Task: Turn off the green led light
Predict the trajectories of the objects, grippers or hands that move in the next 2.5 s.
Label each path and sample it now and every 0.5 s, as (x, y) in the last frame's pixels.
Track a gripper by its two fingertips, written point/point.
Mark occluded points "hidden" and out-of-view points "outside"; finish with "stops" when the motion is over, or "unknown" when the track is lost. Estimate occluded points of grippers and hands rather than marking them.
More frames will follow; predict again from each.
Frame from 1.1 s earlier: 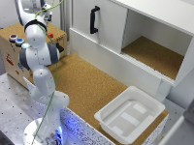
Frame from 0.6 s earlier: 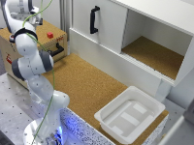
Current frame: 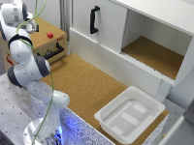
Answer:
gripper: (25, 35)/(18, 35) (24, 38)/(24, 38) (26, 39)/(26, 39) (25, 37)/(25, 37) (29, 31)/(26, 31) (43, 29)/(33, 28)

